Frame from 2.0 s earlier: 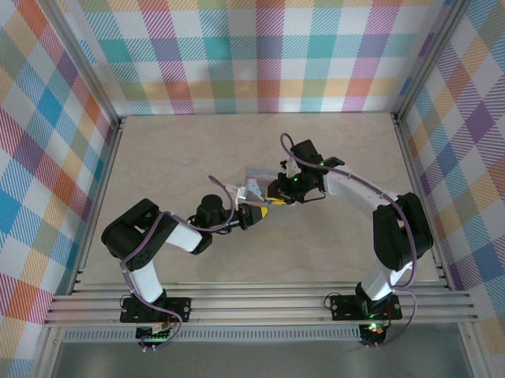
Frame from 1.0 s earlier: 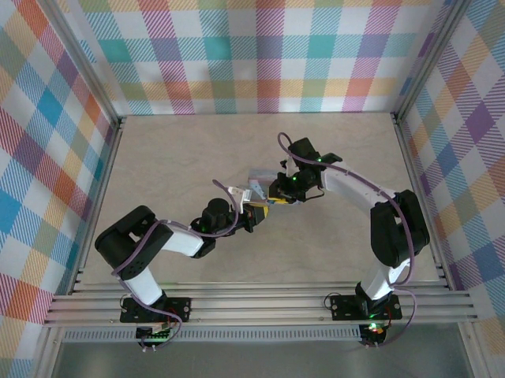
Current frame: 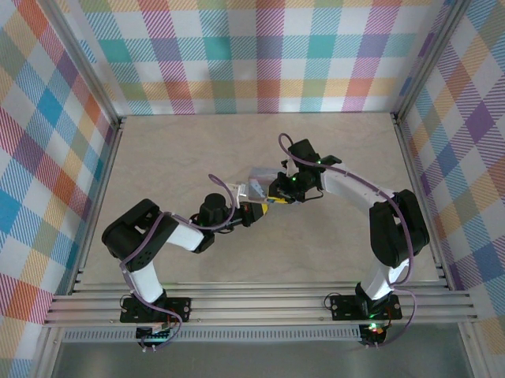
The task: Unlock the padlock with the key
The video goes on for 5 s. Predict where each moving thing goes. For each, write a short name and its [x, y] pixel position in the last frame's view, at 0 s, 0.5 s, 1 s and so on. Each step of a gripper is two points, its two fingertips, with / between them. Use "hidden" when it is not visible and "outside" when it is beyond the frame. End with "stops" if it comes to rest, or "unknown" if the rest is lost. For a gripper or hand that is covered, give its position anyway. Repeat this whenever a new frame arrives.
small silver key: [267, 206] [268, 208] [268, 210] [269, 210] [271, 208] [271, 206] [271, 209] [271, 209] [272, 210] [274, 211] [276, 212]
robot's left gripper: [267, 206]/[267, 206] [269, 212]/[269, 212] [266, 205]/[266, 205] [270, 213]/[270, 213] [270, 204]/[270, 204] [269, 201]/[271, 202] [263, 194]/[267, 195] [266, 200]/[269, 202] [270, 209]/[273, 210] [272, 209]/[272, 209] [276, 210]/[276, 210]

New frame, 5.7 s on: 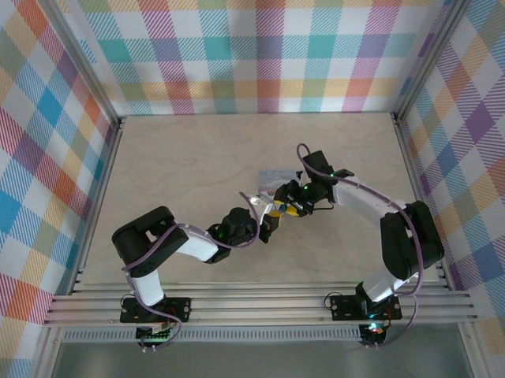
robot's left gripper: [280, 215]/[280, 215] [278, 212]/[278, 212] [279, 212]/[279, 212] [279, 213]/[279, 213] [279, 217]/[279, 217] [279, 218]/[279, 218] [284, 223]/[284, 223] [279, 226]/[279, 226] stops
robot's right gripper: [274, 202]/[285, 210] [277, 200]/[287, 208] [281, 200]/[290, 207] [277, 203]/[287, 210] [277, 209]/[286, 215] [279, 210]/[283, 213] [282, 214]/[287, 217] [276, 211]/[287, 218] [276, 211]/[287, 218] [278, 214]/[286, 219] [282, 216]/[286, 218]

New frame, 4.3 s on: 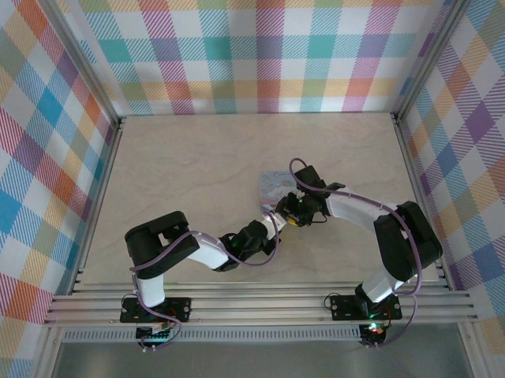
light blue tin box: [286, 191] [284, 192] [283, 193] [288, 196] [294, 199] stops
small blue padlock: hidden hidden hidden hidden [305, 220] [303, 218] [306, 215] [291, 214] [261, 215] [231, 215] [218, 214]
small silver key: hidden hidden hidden hidden [303, 228] [301, 225] [303, 222] [289, 220] [261, 221] [233, 222] [222, 223]
robot's left gripper: [279, 226]/[279, 226] [279, 226]/[279, 226] [280, 227]/[280, 227] [280, 222]/[285, 227] [269, 222]/[275, 227] [260, 224]/[265, 229] [250, 220]/[257, 225] [209, 212]/[232, 219] [174, 225]/[205, 228] [174, 240]/[204, 240] [173, 242]/[203, 242]
robot's right gripper: [278, 213]/[287, 219] [279, 214]/[287, 219] [284, 218]/[285, 218] [294, 224]/[295, 225] [310, 221]/[311, 222] [309, 214]/[310, 215] [312, 212]/[313, 213] [314, 202]/[315, 203] [271, 205]/[272, 205] [224, 216]/[225, 216] [215, 211]/[225, 210]

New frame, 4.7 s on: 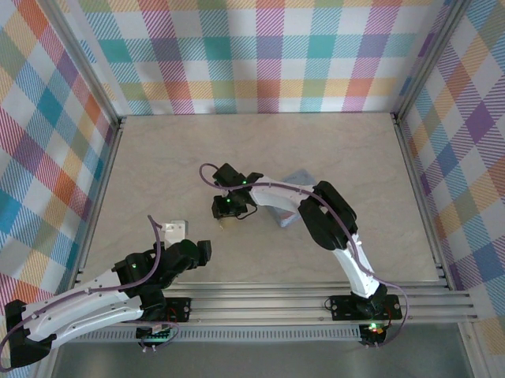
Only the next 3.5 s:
robot's left gripper: [174, 242]/[204, 242] [173, 235]/[203, 235] [193, 197]/[223, 204] [199, 191]/[224, 197] [165, 188]/[193, 189] [160, 189]/[187, 188] [161, 182]/[188, 181] [162, 184]/[188, 183]
robot's right gripper: [217, 214]/[223, 214] [214, 200]/[235, 195] [257, 197]/[284, 190] [311, 190]/[340, 189] [333, 190]/[363, 190] [334, 188]/[362, 187] [336, 176]/[363, 177] [336, 178]/[362, 179]

